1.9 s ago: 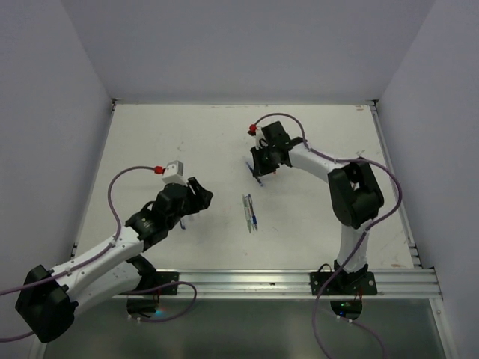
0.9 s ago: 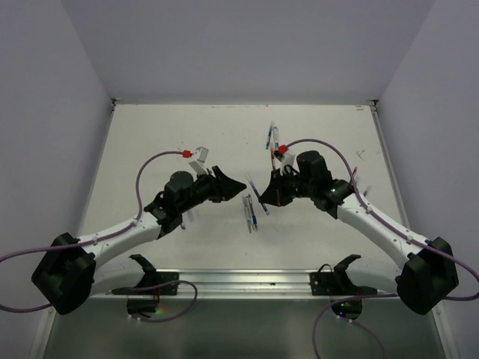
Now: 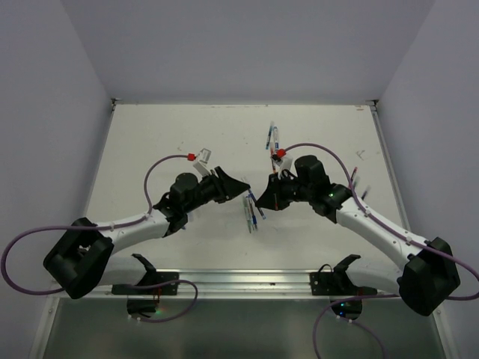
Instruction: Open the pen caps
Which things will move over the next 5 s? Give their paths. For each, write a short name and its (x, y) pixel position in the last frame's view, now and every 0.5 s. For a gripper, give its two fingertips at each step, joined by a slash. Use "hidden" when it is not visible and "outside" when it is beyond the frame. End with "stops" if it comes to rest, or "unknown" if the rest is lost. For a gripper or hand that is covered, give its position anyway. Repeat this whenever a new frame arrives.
dark blue pen: (255, 200) (254, 202) (252, 203) (252, 203) (256, 204) (262, 209) (264, 214) (260, 213) stops
white and green pen: (247, 214) (247, 214) (247, 214) (247, 214) (247, 214) (247, 214) (247, 214) (247, 214) (234, 215) (224, 216) (217, 217)
robot's left gripper: (244, 187)/(249, 186) (246, 186)/(250, 185) (249, 184)/(249, 184) (250, 184)/(250, 184) (232, 144)/(232, 144) (198, 169)/(199, 169) (177, 204)/(177, 204) (173, 220)/(174, 220) (178, 218)/(180, 217) (175, 217)/(185, 211) (174, 209)/(189, 201)
robot's right gripper: (256, 203)/(257, 203) (255, 206)/(255, 206) (253, 207)/(254, 207) (249, 206)/(250, 206) (251, 215)/(252, 215) (262, 215)/(263, 215) (260, 214)/(262, 213) (256, 212)/(258, 212) (253, 212)/(260, 210) (256, 198)/(264, 196) (259, 157)/(267, 156)

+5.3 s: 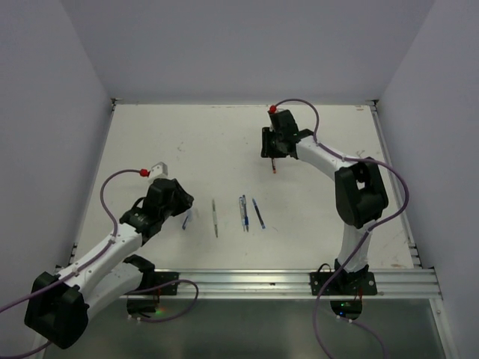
white and green pen: (215, 218) (219, 217) (226, 216) (238, 213) stops
light blue pen: (269, 136) (269, 136) (269, 136) (269, 136) (269, 136) (268, 136) (267, 134) (264, 131) (265, 140) (263, 170) (253, 194)
clear pen cap: hidden hidden (272, 125) hidden hidden hidden hidden hidden (261, 126) (255, 154) (244, 179)
robot's left gripper: (186, 201)/(192, 198) (212, 218)/(212, 218) (222, 216)/(222, 216) (230, 213)/(230, 213) (234, 212)/(234, 212) (235, 212)/(235, 212) (230, 210)/(230, 210) (230, 193)/(232, 193) (217, 172)/(225, 170) (233, 179)/(242, 177) (239, 182)/(246, 179)
robot's right gripper: (262, 155)/(270, 155) (265, 159)/(273, 159) (267, 151)/(275, 151) (261, 141)/(269, 141) (265, 133)/(272, 133) (265, 135)/(272, 135) (269, 135)/(272, 135) (262, 131)/(263, 131) (265, 136)/(267, 136) (261, 187)/(262, 187) (250, 193)/(252, 192)

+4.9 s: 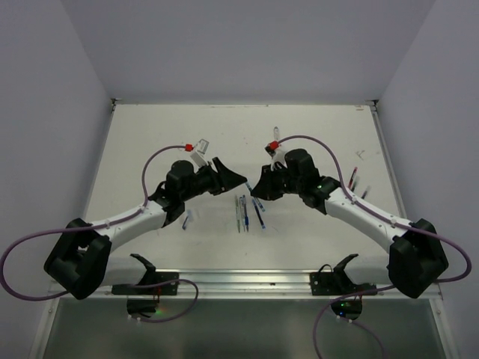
light blue pen: (254, 194) (251, 195) (250, 195) (249, 196) (246, 195) (256, 201) (270, 209) (269, 213) stops
robot's left gripper: (239, 181)/(246, 179) (239, 182)/(246, 179) (242, 180)/(245, 179) (245, 178)/(245, 178) (243, 177)/(243, 177) (230, 141)/(230, 141) (200, 163)/(200, 163) (175, 202)/(175, 202) (171, 212)/(171, 212) (170, 219)/(172, 218) (168, 221)/(174, 218)
robot's right gripper: (252, 193)/(253, 192) (248, 193)/(250, 193) (248, 194)/(249, 194) (245, 197)/(249, 195) (244, 197)/(244, 197) (247, 219)/(248, 219) (269, 209)/(269, 209) stops

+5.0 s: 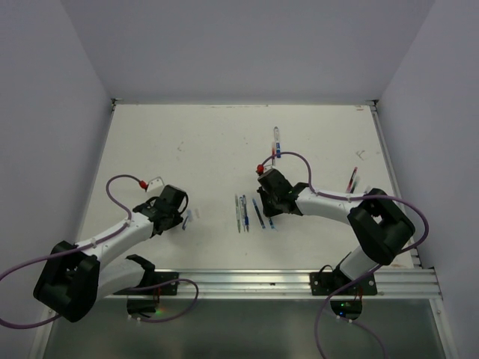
red pen: (273, 159) (273, 159) (273, 159) hidden hidden hidden (274, 159) (273, 161) (267, 182) (255, 196) (249, 200)
clear pen cap: (273, 146) (273, 146) (273, 146) hidden hidden hidden hidden hidden (259, 172) (248, 178) (242, 182)
robot's left gripper: (168, 221)/(174, 218) (164, 220)/(174, 215) (164, 210)/(174, 204) (166, 209)/(175, 203) (172, 204)/(181, 199) (176, 201)/(186, 196) (178, 200)/(187, 195) (180, 200)/(190, 195) (213, 189)/(221, 187) (238, 193)/(243, 191) (240, 192)/(244, 190)
robot's right gripper: (265, 211)/(266, 211) (264, 211)/(266, 210) (262, 210)/(266, 209) (259, 201)/(265, 199) (264, 154)/(270, 154) (274, 158)/(280, 157) (272, 163)/(277, 163) (272, 163)/(274, 163) (268, 181)/(269, 180) (254, 203)/(255, 203) (249, 205)/(250, 205)

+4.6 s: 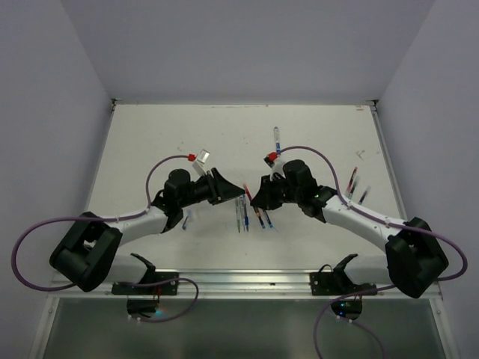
red pen: (251, 198) (249, 200) (247, 202) (247, 204) (247, 209) (264, 208) (272, 208) (273, 210) stops
clear pen cap: (243, 181) (241, 183) (240, 185) (239, 182) (230, 158) hidden hidden hidden hidden hidden hidden
robot's left gripper: (240, 193)/(244, 191) (240, 189)/(245, 187) (241, 185)/(245, 183) (243, 184)/(243, 184) (230, 152)/(230, 152) (201, 164)/(201, 164) (182, 188)/(182, 188) (176, 197)/(176, 197) (173, 206)/(173, 206) (172, 214)/(172, 214) (172, 215)/(172, 214)
robot's right gripper: (251, 203)/(252, 202) (248, 205)/(249, 205) (248, 208)/(249, 207) (247, 208)/(248, 207) (247, 215)/(248, 214) (264, 211)/(265, 210) (272, 210)/(273, 210) (272, 213)/(273, 212) (271, 214)/(273, 213) stops

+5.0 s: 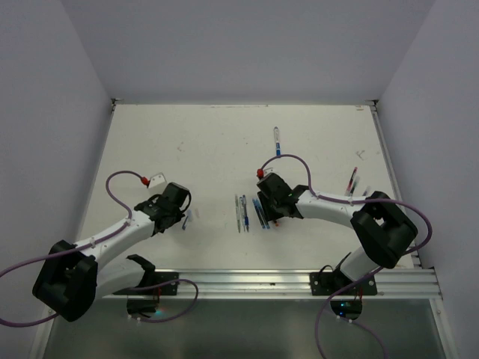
white marker with blue cap: (278, 142) (278, 142) (278, 142) (278, 142) (278, 142) (278, 142) (277, 143) (274, 145) (272, 153) (271, 165) (269, 174)
robot's left gripper: (172, 215)/(172, 214) (171, 217)/(176, 215) (171, 217)/(177, 214) (174, 205)/(181, 202) (182, 197)/(191, 193) (187, 195)/(196, 192) (189, 195)/(199, 192) (196, 194)/(204, 192) (227, 188)/(233, 189) (249, 196)/(253, 200) (259, 199)/(263, 203)
robot's right gripper: (268, 215)/(275, 212) (267, 215)/(276, 212) (267, 215)/(276, 212) (265, 206)/(275, 203) (269, 154)/(278, 154) (276, 139)/(283, 139) (274, 138)/(278, 138) (273, 137)/(276, 137) (264, 132)/(266, 132) (268, 157)/(269, 157) (268, 165)/(269, 165)

